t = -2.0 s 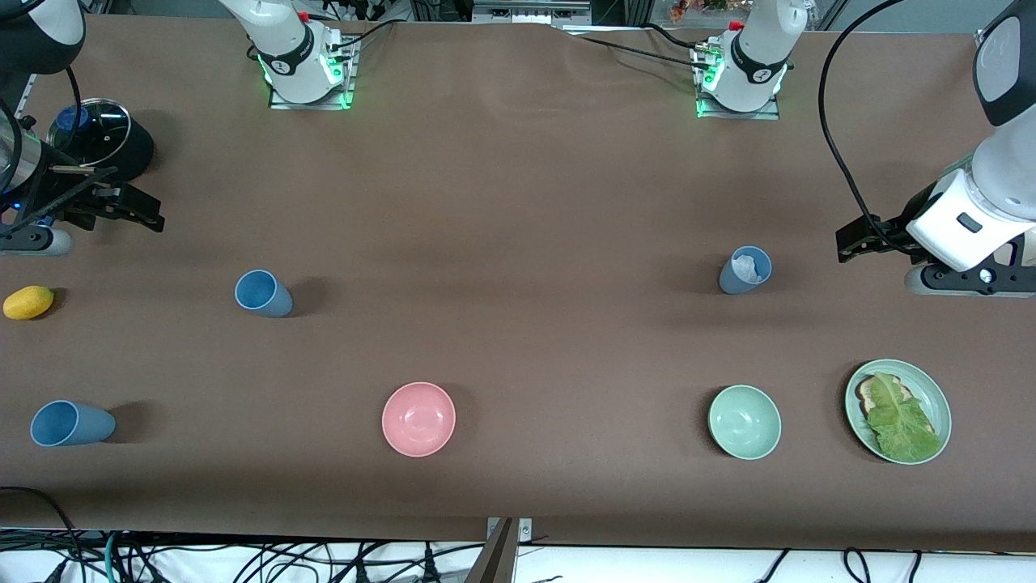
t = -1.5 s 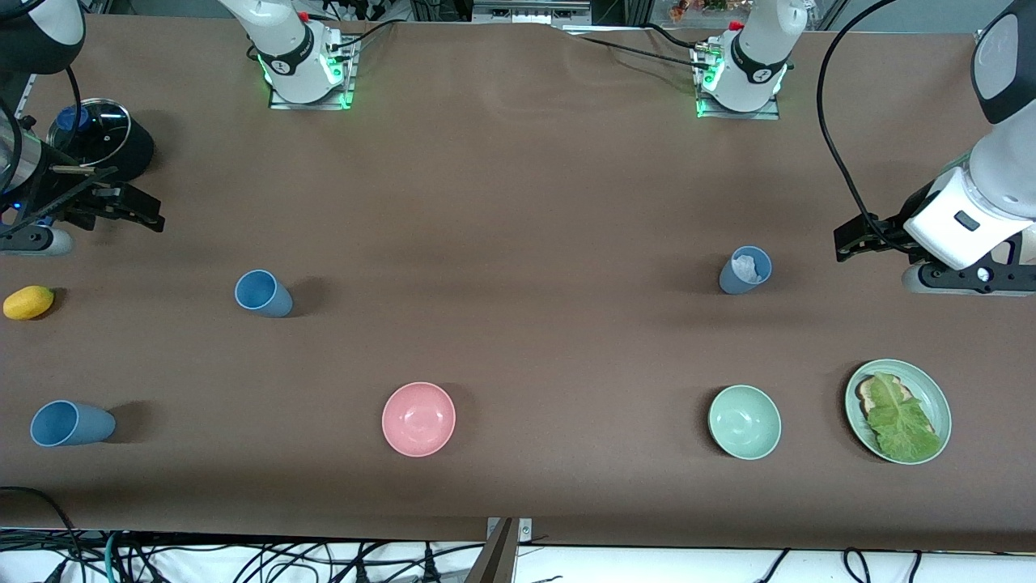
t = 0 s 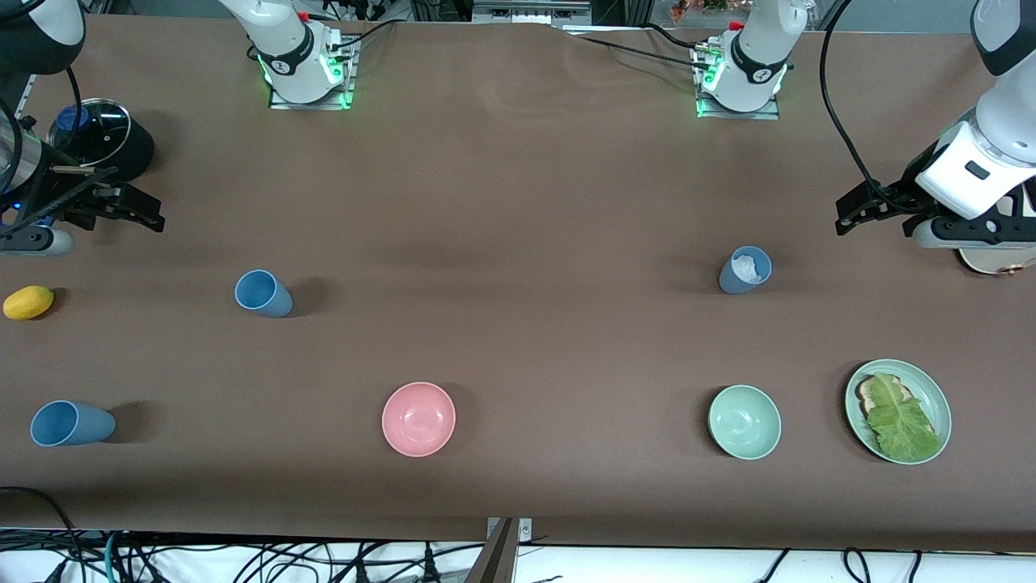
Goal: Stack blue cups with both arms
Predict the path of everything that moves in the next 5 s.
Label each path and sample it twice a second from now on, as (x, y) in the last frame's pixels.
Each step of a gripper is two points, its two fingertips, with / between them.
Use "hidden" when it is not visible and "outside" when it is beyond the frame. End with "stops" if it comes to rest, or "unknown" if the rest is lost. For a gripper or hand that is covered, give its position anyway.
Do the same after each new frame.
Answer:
blue cup with white inside: (745, 270) (745, 270) (745, 270) (745, 270) (745, 270) (745, 270) (745, 270) (745, 270) (720, 272) (646, 279) (565, 293)
robot's left gripper: (840, 229)/(901, 230) (837, 226)/(899, 228) (837, 224)/(899, 227) (836, 224)/(898, 226) (837, 231)/(896, 231) (805, 254)/(856, 253) (754, 267)/(800, 270) (743, 268)/(772, 271) (753, 274)/(755, 275) (666, 275)/(668, 276) (576, 289)/(578, 288)
robot's right gripper: (95, 224)/(159, 226) (95, 224)/(159, 226) (95, 224)/(159, 226) (96, 225)/(159, 226) (115, 237)/(175, 236) (141, 263)/(193, 263) (177, 290)/(224, 289) (198, 291)/(243, 290) (209, 287)/(252, 286) (231, 286)/(243, 286) (234, 285)/(237, 285)

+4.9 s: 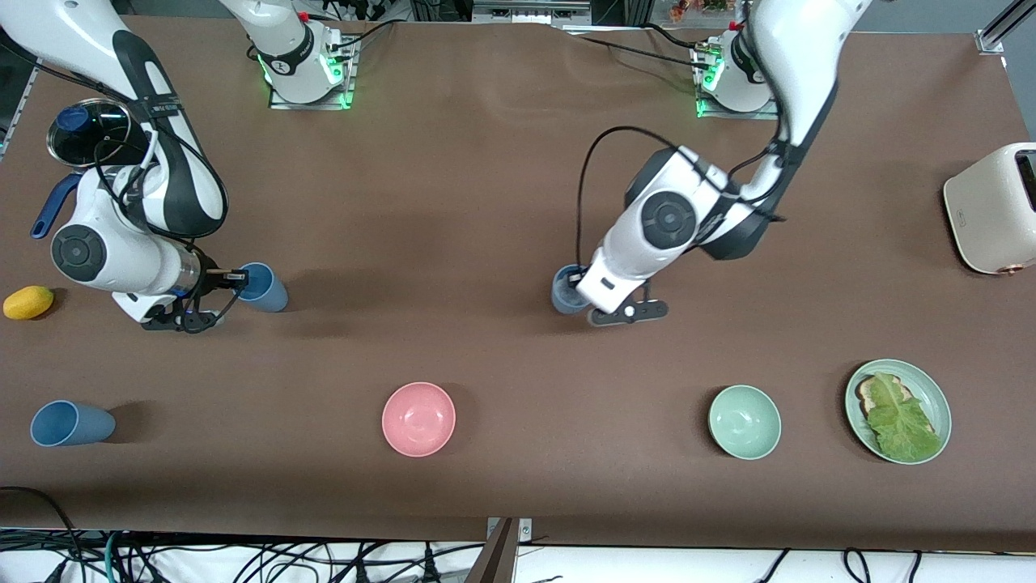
blue cup: (261, 287) (269, 293) (320, 288) (418, 260) (510, 253) (543, 269) (547, 280) (547, 287) stops
blue cup with white inside: (573, 290) (549, 300) stops
robot's left gripper: (591, 286)/(593, 285) (563, 297)/(566, 297) (564, 296)/(598, 290) (638, 281)/(690, 274) (694, 291)/(747, 290) (745, 291)/(800, 296) (811, 262)/(870, 272) (841, 242)/(903, 248) stops
robot's right gripper: (236, 285)/(239, 284) (239, 292)/(242, 292) (294, 283)/(297, 284) (394, 250)/(397, 251) (491, 239)/(494, 240) (529, 255)/(531, 257) (531, 267)/(533, 268) (531, 274)/(533, 275) (530, 276)/(533, 278) (516, 268)/(543, 288) (465, 268)/(507, 292)

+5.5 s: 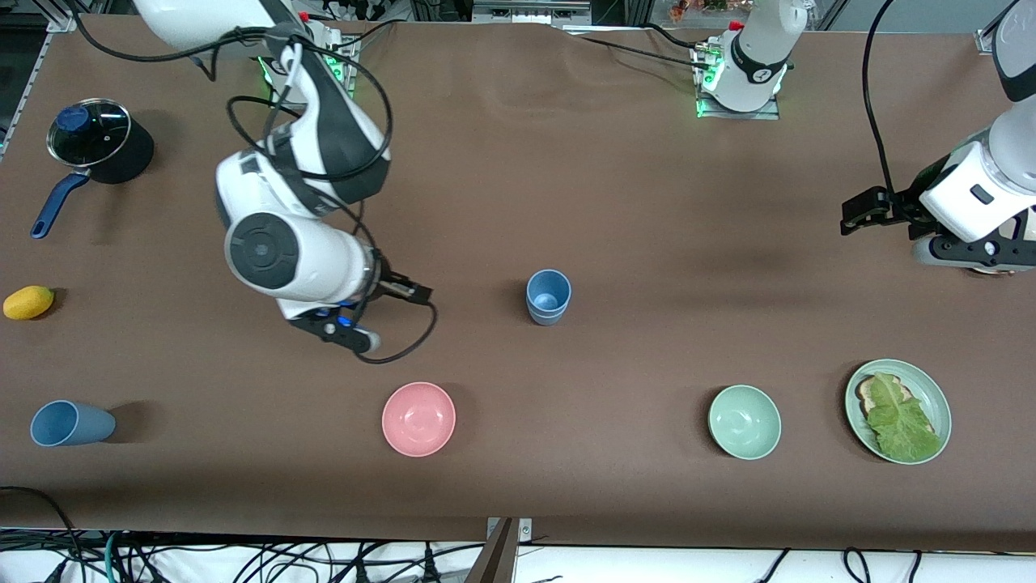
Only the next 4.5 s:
robot's left gripper: (844, 228)/(907, 232) (830, 215)/(892, 221) stops
robot's right gripper: (371, 273)/(419, 292) (292, 267)/(344, 282) (182, 263)/(235, 270) (120, 200)/(180, 203) (100, 182)/(161, 185) (81, 188)/(142, 192) (82, 201)/(144, 205) (81, 204)/(144, 207) (80, 210)/(143, 213) (82, 213)/(144, 216)

